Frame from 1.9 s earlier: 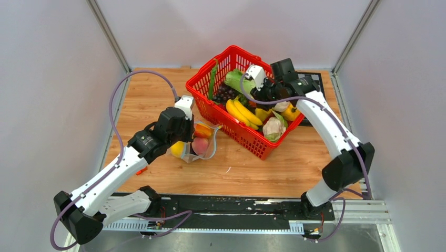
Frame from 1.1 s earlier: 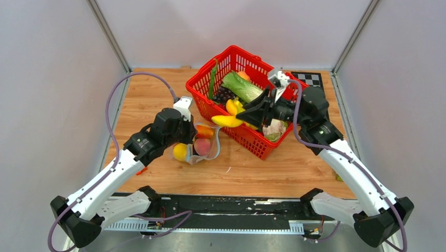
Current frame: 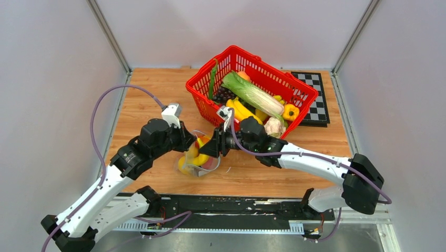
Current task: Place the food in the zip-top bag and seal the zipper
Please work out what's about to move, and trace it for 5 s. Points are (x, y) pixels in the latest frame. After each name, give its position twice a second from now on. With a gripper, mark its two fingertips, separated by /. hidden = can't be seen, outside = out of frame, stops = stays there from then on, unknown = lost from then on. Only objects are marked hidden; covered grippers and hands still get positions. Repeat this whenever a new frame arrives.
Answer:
clear zip-top bag with fruit: (199, 154) (199, 152) (199, 152) (201, 155) (205, 162) (204, 167) (205, 165) (206, 163) (206, 162) (215, 157) (224, 151)
single yellow banana: (199, 158) (201, 159) (202, 161) (201, 165) (200, 173) (194, 177) (197, 175) (202, 173) (202, 172) (211, 170) (223, 165)
robot's left gripper: (196, 137)/(196, 137) (193, 136)/(193, 136) (194, 135)/(194, 135) (192, 134)/(192, 134) (199, 142)/(199, 142) (201, 148)/(201, 148) (203, 146)/(203, 146) (204, 145)/(204, 145) (205, 144)/(205, 144) (192, 139)/(203, 147) (186, 137)/(200, 153)
robot's right gripper: (198, 151)/(202, 148) (197, 148)/(205, 144) (203, 139)/(218, 127) (226, 136)/(229, 134) (235, 142)/(244, 131) (233, 166)/(234, 145) (223, 165)/(223, 151) (224, 157)/(225, 153) (226, 155)/(226, 154) (232, 144)/(232, 143) (240, 133)/(240, 133)

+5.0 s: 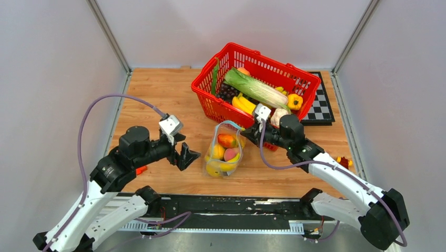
clear zip-top bag with fruit: (224, 150) (224, 150) (224, 150) (224, 150) (224, 153) (223, 160) (226, 156) (227, 158) (229, 160) stops
single yellow banana: (224, 165) (224, 165) (223, 165) (221, 164) (216, 158) (214, 161) (214, 162) (216, 167) stops
robot's left gripper: (187, 138)/(201, 154) (199, 149)/(209, 168) (201, 151)/(210, 165) (204, 156)/(206, 158) (191, 152)/(191, 152) (189, 147)/(189, 147) (187, 138)/(199, 150) (218, 130)/(228, 148) (245, 135)/(249, 152) (249, 143)/(250, 157) (252, 143)/(253, 153)
robot's right gripper: (240, 133)/(240, 133) (239, 133)/(239, 133) (238, 133)/(239, 133) (238, 134)/(239, 133) (248, 137)/(248, 137) (252, 148)/(252, 148) (248, 150)/(248, 149) (248, 150)/(248, 149) stops

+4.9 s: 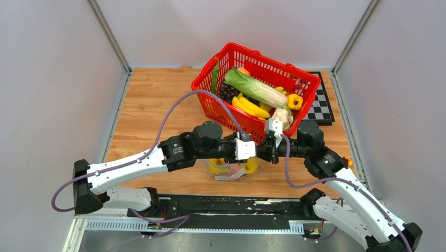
clear zip-top bag with fruit: (231, 162) (231, 162) (231, 162) (231, 162) (223, 163) (222, 163) (224, 164) (229, 162) (235, 158) (239, 155) (241, 153)
single yellow banana: (218, 168) (218, 169) (217, 168) (217, 168) (209, 166) (210, 167) (211, 168) (215, 166) (222, 162) (226, 157) (227, 155)
robot's left gripper: (251, 143)/(252, 155) (252, 149)/(252, 150) (251, 148)/(251, 148) (238, 147)/(238, 147) (220, 146)/(220, 146) (223, 149)/(223, 149) (223, 149)/(223, 149) (222, 149)/(222, 149) (217, 146)/(217, 147) (211, 144)/(211, 145) (206, 143)/(206, 143)
robot's right gripper: (248, 153)/(248, 152) (248, 153)/(248, 153) (248, 152)/(248, 151) (249, 149)/(249, 148) (248, 152)/(249, 147) (243, 150)/(245, 132) (230, 152)/(230, 145) (233, 147)/(233, 147) (243, 140)/(243, 139) (247, 135)/(247, 135) (248, 133)/(248, 133)

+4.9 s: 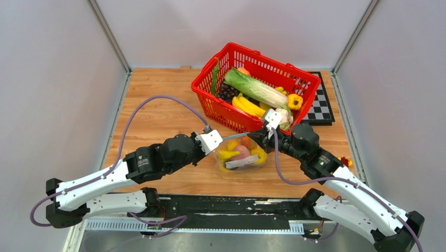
clear zip-top bag with fruit: (241, 153) (240, 153) (238, 155) (236, 158) (230, 153) (220, 141) (214, 146) (220, 161) (225, 169) (226, 168) (226, 165)
single yellow banana: (227, 155) (227, 155) (225, 158) (222, 163) (215, 155) (206, 145) (206, 153) (208, 165) (209, 171) (211, 171) (210, 168)
robot's left gripper: (207, 143)/(208, 143) (205, 142)/(205, 142) (206, 144)/(209, 148) (211, 139)/(221, 159) (215, 142)/(216, 143) (198, 121)/(198, 122) (198, 130)/(211, 141) (194, 140)/(211, 150) (191, 151)/(209, 158) (197, 161)/(213, 166) (193, 146)/(211, 151)
robot's right gripper: (248, 134)/(248, 133) (248, 133)/(248, 133) (242, 144)/(242, 143) (241, 146)/(242, 145) (236, 140)/(236, 140) (216, 116)/(216, 115) (226, 153)/(226, 152) (228, 177)/(227, 169) (230, 174)/(235, 164) (233, 166)/(243, 156) (242, 143)/(254, 135)

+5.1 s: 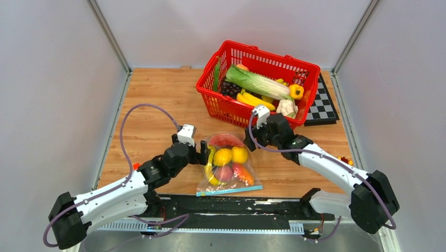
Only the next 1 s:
robot's left gripper: (191, 145)/(209, 149) (172, 119)/(192, 120) (145, 116)/(165, 110)
robot's right gripper: (244, 141)/(256, 134) (240, 129)/(252, 113) (309, 96)/(334, 101)

